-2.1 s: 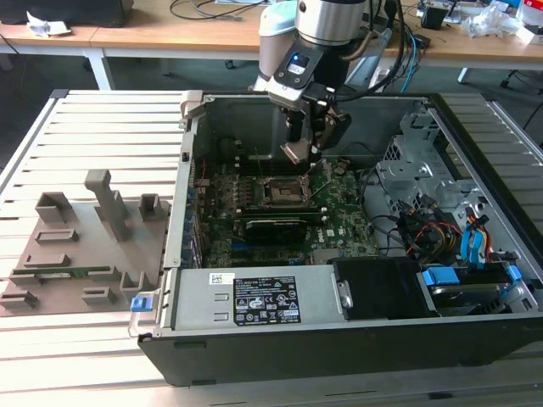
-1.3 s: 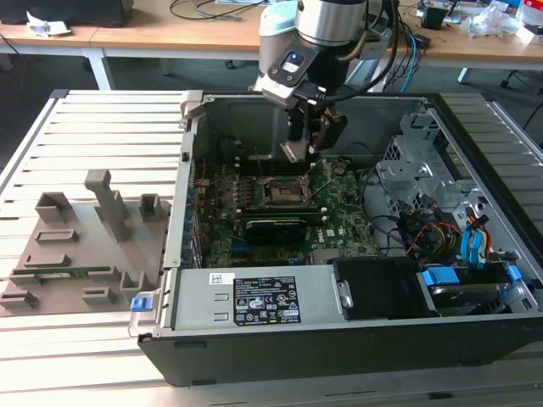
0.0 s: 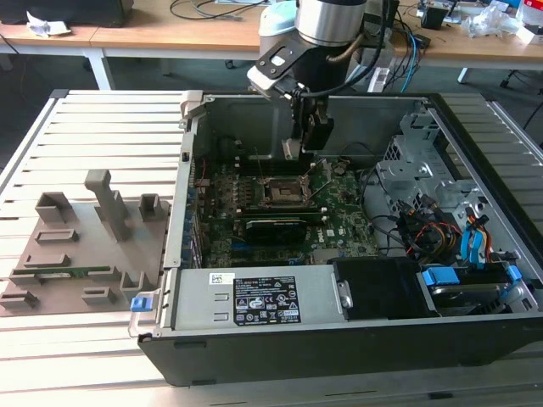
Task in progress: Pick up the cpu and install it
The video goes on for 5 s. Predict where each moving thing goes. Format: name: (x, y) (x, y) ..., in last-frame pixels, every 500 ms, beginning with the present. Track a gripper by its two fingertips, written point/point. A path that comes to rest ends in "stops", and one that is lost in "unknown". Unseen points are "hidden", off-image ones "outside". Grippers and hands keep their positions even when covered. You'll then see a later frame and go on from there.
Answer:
square silver CPU: (292, 149) (291, 149) (291, 148) (292, 149) (292, 150) (292, 152) (292, 154) (292, 157) stops
gripper: (302, 166)/(297, 148) (301, 166)/(298, 147) (300, 166)/(299, 147) (301, 166)/(298, 147) (303, 168)/(297, 150) (303, 168)/(297, 150) (302, 171)/(297, 152) (302, 173)/(296, 154) (302, 175)/(296, 156) stops

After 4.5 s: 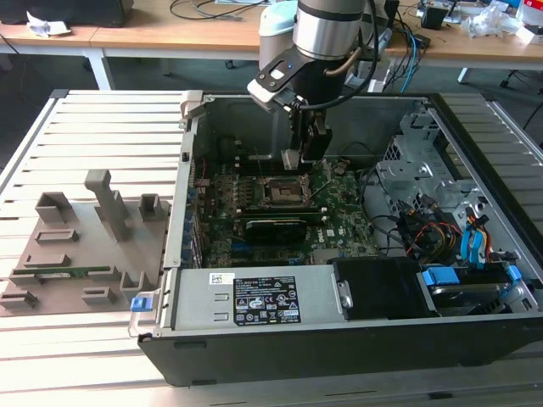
square silver CPU: (291, 159) (291, 161) (291, 162) (290, 164) (290, 165) (290, 166) stops

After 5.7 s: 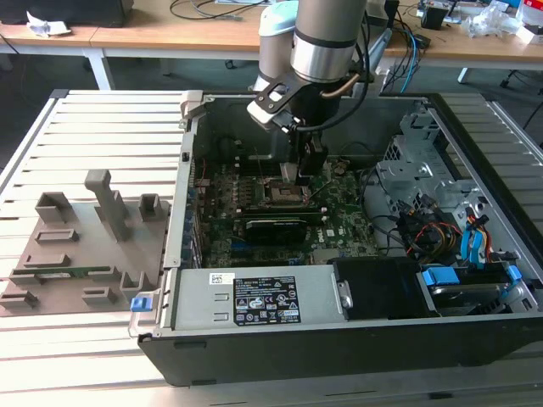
square silver CPU: (289, 172) (289, 173) (289, 175) (287, 176) (287, 177) (286, 180) (286, 182) (286, 185) stops
gripper: (299, 189)/(294, 170) (299, 191)/(294, 172) (299, 192)/(294, 173) (297, 191)/(292, 173) (295, 194)/(291, 175) (295, 196)/(290, 177) (294, 199)/(290, 180) (294, 201)/(290, 182) (293, 202)/(288, 184) stops

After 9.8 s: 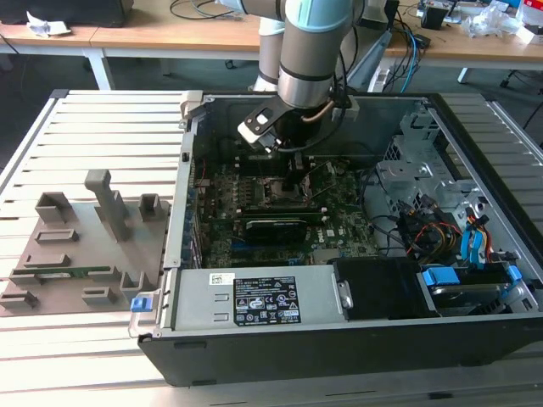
gripper: (287, 195)/(284, 178) (287, 174)/(287, 174) (288, 162)/(288, 162) (289, 165)/(289, 165) (290, 167)/(290, 167) (290, 167)/(290, 167) (290, 167)/(290, 167) (293, 167)/(293, 167) (299, 167)/(299, 167) (309, 167)/(309, 167) (318, 167)/(318, 167)

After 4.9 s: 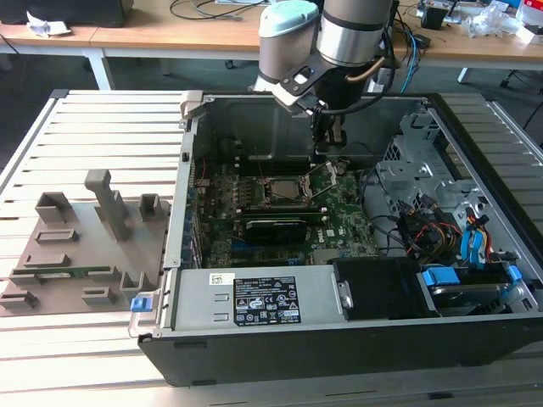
gripper: (316, 167)/(316, 167) (322, 167)/(322, 167) (326, 167)/(326, 167) (333, 167)/(333, 166) (338, 166)/(338, 166) (341, 167)/(341, 167) (346, 174)/(346, 174) (345, 178)/(345, 177) (342, 178)/(342, 178) (339, 178)/(338, 178) (332, 178)/(332, 178)

